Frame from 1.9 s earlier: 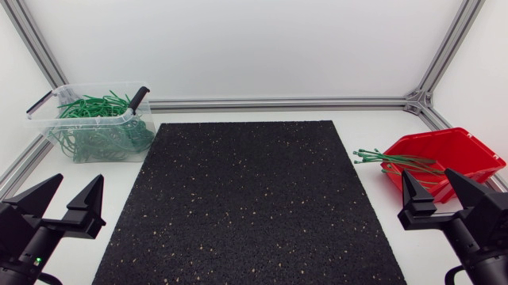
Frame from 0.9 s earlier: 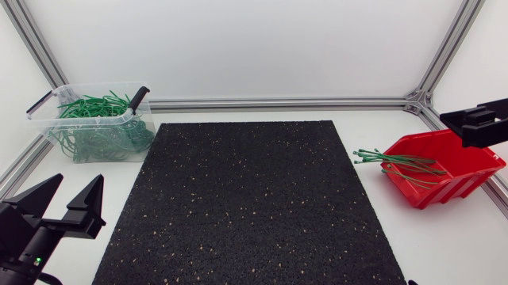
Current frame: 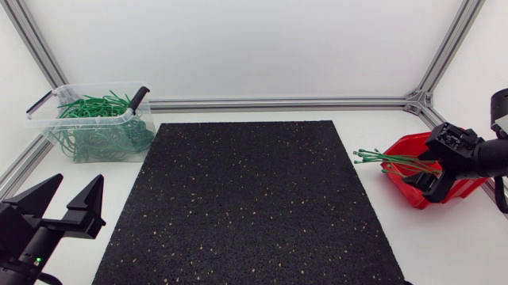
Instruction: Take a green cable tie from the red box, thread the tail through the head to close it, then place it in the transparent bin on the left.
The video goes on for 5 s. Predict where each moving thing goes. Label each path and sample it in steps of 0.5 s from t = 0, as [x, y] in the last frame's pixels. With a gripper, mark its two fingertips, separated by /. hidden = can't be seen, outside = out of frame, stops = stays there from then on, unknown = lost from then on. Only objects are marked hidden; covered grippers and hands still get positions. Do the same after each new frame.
green cable tie: [410, 177] [410, 177] [410, 177] [412, 174] [415, 172] [421, 171] [436, 161] [460, 128] [442, 124] [380, 169] [335, 194]
green cable tie: [409, 177] [409, 177] [409, 177] [407, 177] [404, 177] [393, 180] stops
robot's right gripper: [400, 182]/[417, 158] [389, 174]/[401, 156] [392, 171]/[400, 159] [396, 176]/[403, 167] [401, 167]/[402, 167] [406, 166]/[406, 166] [414, 159]/[414, 159] [461, 94]/[461, 94] [438, 87]/[438, 87] [361, 138]/[361, 138] [322, 148]/[322, 148]

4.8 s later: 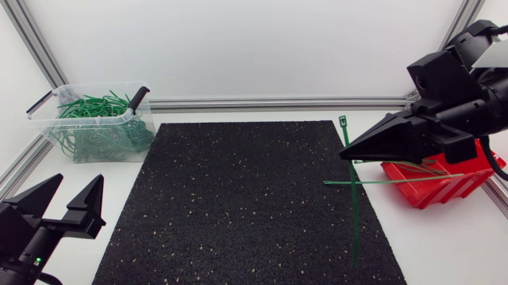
green cable tie: [354, 192] [307, 197] [276, 182] [266, 169] [258, 172] [254, 170] [248, 171] [236, 174] [226, 168] [224, 175] [223, 182]
robot's left gripper: [64, 175]/[107, 176] [88, 179]/[126, 183] [128, 163]/[165, 168] [194, 164]/[236, 175] [218, 160]/[262, 173] [224, 151]/[266, 162] [225, 152]/[254, 159] [239, 156]/[246, 158] [233, 163]/[234, 163] [231, 165]/[231, 166] [234, 172]/[235, 172]
robot's right gripper: [337, 157]/[337, 157] [290, 153]/[290, 153] [259, 138]/[259, 138] [256, 120]/[256, 120] [250, 127]/[250, 127] [246, 124]/[246, 124] [244, 126]/[244, 126] [243, 127]/[243, 127] [236, 113]/[243, 113] [247, 105]/[271, 106] [263, 115]/[280, 112]

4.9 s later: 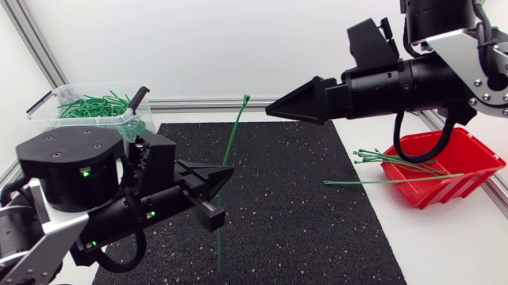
green cable tie: [222, 180] [225, 188] [228, 197] [227, 199] [226, 200] [226, 206] [239, 212] [229, 221] [222, 228] [220, 230] [218, 232]
robot's left gripper: [234, 171]/[234, 171] [239, 182]/[239, 182] [243, 189]/[243, 189] [241, 189]/[242, 189] [241, 193]/[241, 193] [225, 185]/[233, 191] [192, 160]/[202, 170] [199, 165]/[202, 172] [208, 167]/[209, 173] [215, 173]/[216, 177] [217, 175]/[217, 176]
robot's right gripper: [262, 111]/[281, 109] [264, 153]/[273, 132] [237, 179]/[240, 155] [228, 179]/[230, 159] [226, 173]/[226, 166] [227, 173]/[227, 172] [233, 191]/[233, 191] [220, 202]/[220, 202] [214, 215]/[214, 215] [212, 220]/[212, 220] [210, 219]/[210, 219]

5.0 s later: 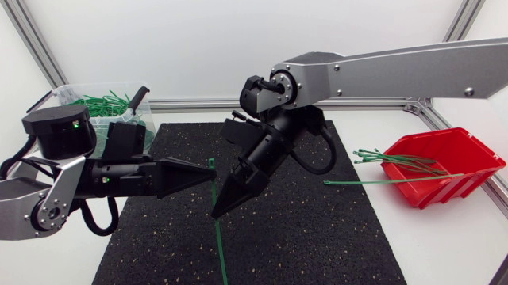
green cable tie: [218, 232] [215, 226] [211, 220] [208, 209] [210, 200] [211, 198] [211, 200] [213, 203] stops
robot's left gripper: [217, 175]/[217, 176] [217, 176]/[217, 176] [211, 172]/[211, 172] [199, 136]/[199, 136] [205, 128]/[205, 128] [207, 125]/[207, 125] [208, 128]/[208, 128] [210, 131]/[210, 130] stops
robot's right gripper: [210, 219]/[210, 219] [210, 219]/[210, 219] [214, 216]/[215, 211] [237, 202]/[242, 171] [254, 175]/[256, 135] [243, 150]/[238, 106] [224, 188]/[206, 151] [227, 238]/[203, 211] [232, 262]/[208, 237] [226, 266]/[215, 256] [223, 267]/[218, 262]

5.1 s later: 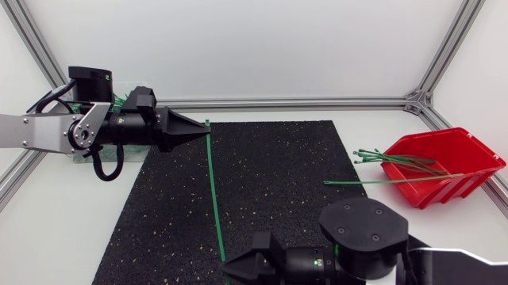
green cable tie: [215, 206] [218, 209] [221, 217] [226, 219] [227, 234] [227, 248] [222, 254] [219, 257] [219, 252] [223, 247] [221, 246]
robot's left gripper: [211, 132]/[211, 132] [212, 135]/[212, 135] [220, 153]/[221, 153] [221, 163]/[221, 163] [224, 191]/[224, 191] [224, 206]/[224, 207] [211, 207]/[212, 207] [210, 212]/[210, 212] [206, 197]/[207, 198] [201, 180]/[201, 181] [196, 176]/[197, 177]
robot's right gripper: [223, 271]/[218, 267] [221, 272]/[220, 272] [205, 256]/[205, 255] [207, 267]/[207, 267] outside outside outside [208, 270]/[208, 270] [204, 262]/[204, 262] [213, 259]/[213, 259] [213, 262]/[213, 262]

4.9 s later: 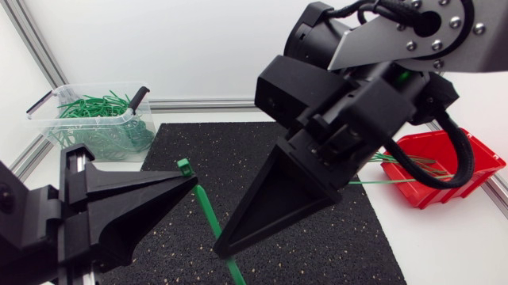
green cable tie: [221, 246] [221, 244] [226, 245] [226, 242] [226, 238] [226, 235] [228, 232] stops
robot's left gripper: [198, 179]/[198, 179] [198, 175]/[198, 175] [208, 191]/[209, 191] [219, 205]/[219, 205] [214, 194]/[214, 195] [213, 191]/[214, 191] [215, 183]/[216, 183] stops
robot's right gripper: [212, 260]/[212, 260] [211, 263]/[211, 263] [213, 258]/[213, 258] [211, 240]/[211, 240] [210, 239]/[210, 239] [214, 223]/[214, 223] [213, 233]/[213, 233] [215, 224]/[215, 224] stops

